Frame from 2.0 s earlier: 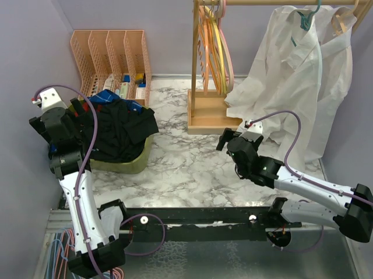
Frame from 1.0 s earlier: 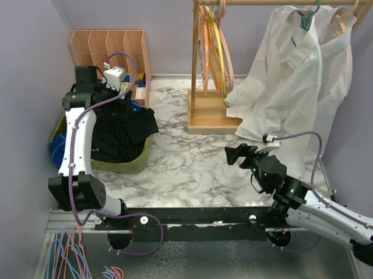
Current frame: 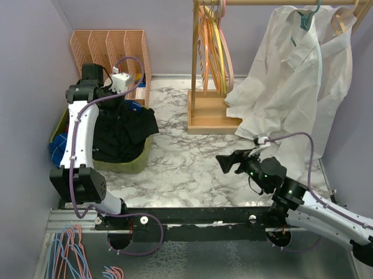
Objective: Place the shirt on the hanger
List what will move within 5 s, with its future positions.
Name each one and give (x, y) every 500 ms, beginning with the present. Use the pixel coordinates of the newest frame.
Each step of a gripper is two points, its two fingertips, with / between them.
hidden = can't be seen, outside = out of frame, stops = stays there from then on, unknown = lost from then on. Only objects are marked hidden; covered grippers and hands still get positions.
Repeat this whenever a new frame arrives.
black shirt: (117, 131) (122, 135) (124, 139) (124, 139) (124, 138) (124, 139) (125, 139) (126, 141) (125, 127) (127, 123) (129, 123)
robot's left gripper: (122, 115)/(123, 115) (119, 98)/(119, 99) (120, 98)/(121, 98) (123, 97)/(124, 97) (124, 97)/(125, 98) (125, 99)/(125, 99) (125, 99)/(125, 100) (126, 100)/(126, 100) (102, 93)/(125, 100) (93, 99)/(115, 116) (102, 126)/(115, 146)
robot's right gripper: (216, 156)/(233, 151) (166, 123)/(182, 107) (150, 139)/(159, 118) (166, 185)/(173, 157) (156, 171)/(164, 153) (151, 176)/(156, 159) (145, 182)/(148, 164) (143, 168)/(143, 168) (157, 117)/(158, 116) (178, 111)/(180, 110) (175, 120)/(176, 119)

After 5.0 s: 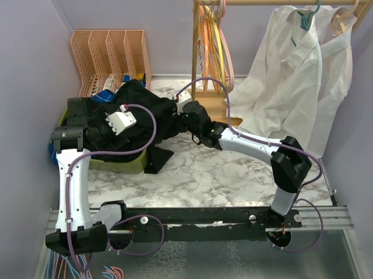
black shirt: (129, 123) (131, 124) (136, 117) (160, 108) (170, 138) (174, 141) (175, 141) (173, 141) (175, 143) (175, 140) (175, 139)
robot's left gripper: (103, 126)/(115, 146) (113, 132)/(115, 135) (95, 71)/(96, 71) (150, 65)/(150, 65) (163, 103)/(163, 104) (166, 99)/(167, 99) (172, 104)/(173, 104) (157, 94)/(174, 109) (167, 126)/(179, 143) (185, 135)/(192, 145) (185, 135)/(192, 144)
robot's right gripper: (175, 120)/(176, 119) (170, 122)/(171, 122) (181, 104)/(182, 103) (211, 65)/(212, 64) (220, 143)/(222, 143) (215, 154)/(216, 154) (207, 141)/(225, 140) (206, 133)/(224, 127) (232, 124)/(251, 119) (244, 59)/(262, 59) (233, 53)/(251, 53)

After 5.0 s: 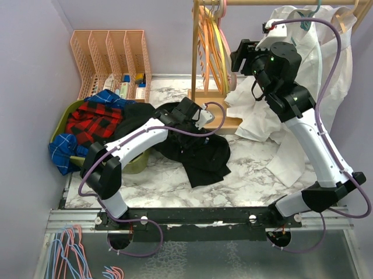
pink hanger: (226, 48) (221, 47) (215, 44) (224, 41) (229, 40) (233, 40) (238, 39) (252, 32) (255, 37) (258, 42) (259, 56)
robot's left gripper: (185, 135)/(192, 144) (184, 136)/(191, 145) (184, 135)/(191, 145) (184, 136)/(191, 145) (185, 136)/(191, 145) (185, 135)/(191, 144) (184, 137)/(191, 146) (183, 136)/(188, 141) (183, 134)/(188, 141) (186, 137)/(192, 147) (181, 138)/(191, 153)
robot's right gripper: (232, 54)/(250, 53) (223, 56)/(241, 55) (211, 58)/(229, 57) (220, 58)/(238, 58) (225, 58)/(242, 57) (222, 59)/(233, 59) (225, 68)/(234, 67) (235, 66)/(238, 65) (237, 65)/(240, 65) (237, 72)/(240, 73) (239, 85)/(241, 85)

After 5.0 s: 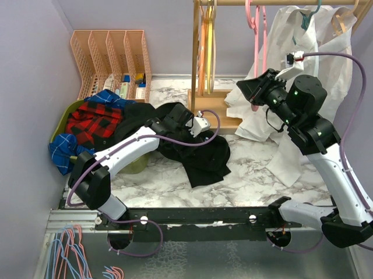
pink hanger: (258, 51) (267, 96) (272, 111) (241, 136) (233, 149) (234, 160) (224, 151) (218, 145) (216, 144) (215, 141) (213, 146)
robot's left gripper: (181, 139)/(190, 154) (179, 133)/(191, 147) (182, 131)/(190, 140) (184, 133)/(184, 133) (185, 119)/(185, 119) (186, 117)/(187, 118) (190, 118)/(190, 119) (194, 127)/(194, 127) (195, 138)/(195, 139) (193, 139)/(199, 158) (183, 113)/(184, 135)
robot's right gripper: (238, 82)/(240, 83) (248, 127)/(249, 127) (256, 133)/(258, 133) (237, 169)/(238, 169) (240, 184)/(239, 184) (247, 196)/(246, 195) (232, 182)/(232, 183) (222, 171)/(221, 171) (218, 166)/(218, 166) (216, 163)/(216, 163) (214, 174)/(214, 174)

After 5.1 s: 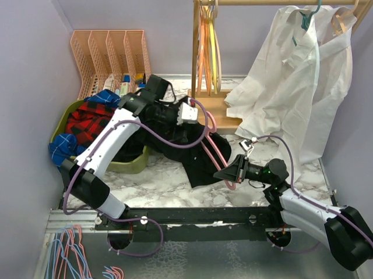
black shirt: (174, 139) (174, 139) (174, 140) (174, 140) (169, 140) (167, 138) (166, 138) (166, 138) (168, 138) (171, 138) (175, 138)
pink hanger: (213, 146) (213, 148) (213, 148) (214, 149) (197, 124) (197, 115) (197, 113) (196, 113) (194, 116) (194, 119) (194, 121)
robot's left gripper: (191, 118)/(188, 141) (199, 123)/(194, 140) (200, 121)/(196, 135) (196, 130)/(195, 132) (177, 115)/(177, 117) (176, 111)/(176, 113) (175, 112)/(175, 114) (175, 113)/(175, 115) (166, 113)/(166, 115) (165, 114)/(165, 116) (163, 110)/(162, 112)
robot's right gripper: (214, 175)/(214, 175) (214, 176)/(214, 176) (215, 176)/(215, 176) (216, 177)/(214, 176) (238, 153)/(243, 145) (220, 170)/(226, 167) (210, 156)/(217, 156) (204, 149)/(206, 149) (219, 141)/(220, 141) (228, 139)/(229, 139) (232, 138)/(232, 138)

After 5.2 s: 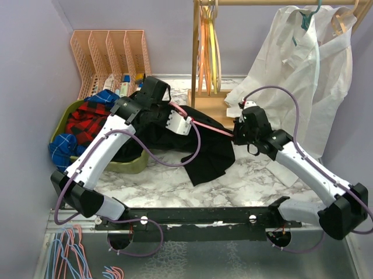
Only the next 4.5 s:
black shirt: (176, 138) (176, 138) (176, 138) (176, 138) (176, 137) (180, 140) (182, 142) (184, 145) (185, 148) (183, 150)
pink hanger: (194, 122) (196, 125) (198, 123) (199, 124) (198, 125) (205, 125) (208, 128) (205, 131) (202, 134) (199, 136)
robot's left gripper: (163, 109)/(162, 111) (161, 112)/(161, 113) (164, 107)/(164, 109) (165, 105)/(165, 107) (167, 110)/(166, 111) (183, 106)/(183, 108) (182, 121)/(183, 122) (179, 122)/(179, 124) (176, 128)/(176, 130) (174, 128)/(173, 129)
robot's right gripper: (233, 136)/(233, 136) (229, 138)/(230, 138) (228, 143)/(229, 143) (229, 145)/(229, 145) (225, 146)/(226, 146) (209, 145)/(210, 145) (208, 152)/(218, 144) (241, 143)/(258, 122) (222, 144)/(237, 124) (216, 151)/(220, 143)

